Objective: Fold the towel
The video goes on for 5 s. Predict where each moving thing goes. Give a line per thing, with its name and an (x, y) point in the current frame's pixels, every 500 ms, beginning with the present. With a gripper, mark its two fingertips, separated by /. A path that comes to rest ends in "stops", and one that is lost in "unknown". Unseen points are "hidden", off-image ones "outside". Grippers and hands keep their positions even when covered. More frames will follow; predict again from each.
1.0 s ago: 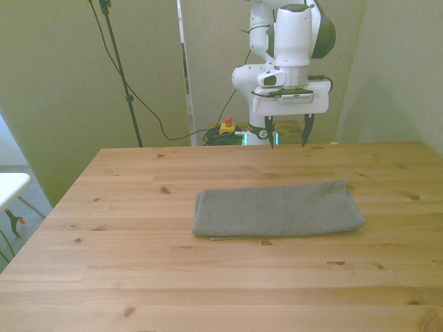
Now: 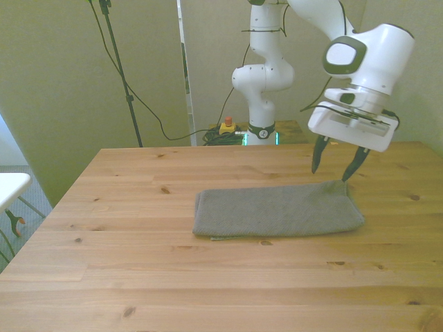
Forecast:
gray towel: (278, 210) (278, 210) (278, 210) (278, 210) (277, 210) (276, 210) (274, 209) (262, 206) (249, 201) (242, 201) (237, 205)
gripper: (315, 171)/(343, 179) (340, 186)/(365, 197) (334, 192)/(358, 204) (319, 194)/(344, 208) (320, 196)/(341, 207) (327, 195)/(338, 201) (331, 194)/(334, 196) (311, 170)/(311, 170) (262, 157)/(262, 157) (221, 169)/(221, 169) (222, 186)/(222, 186)

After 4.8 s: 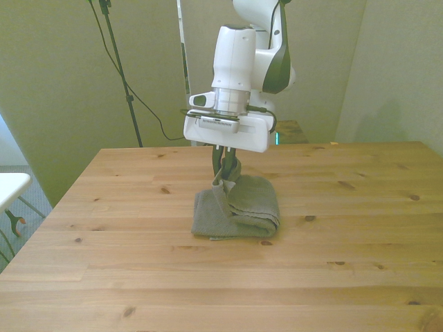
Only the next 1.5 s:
gripper: (219, 183)/(219, 183) (225, 188)/(225, 188) (213, 186)/(229, 187) (233, 153)/(258, 154)

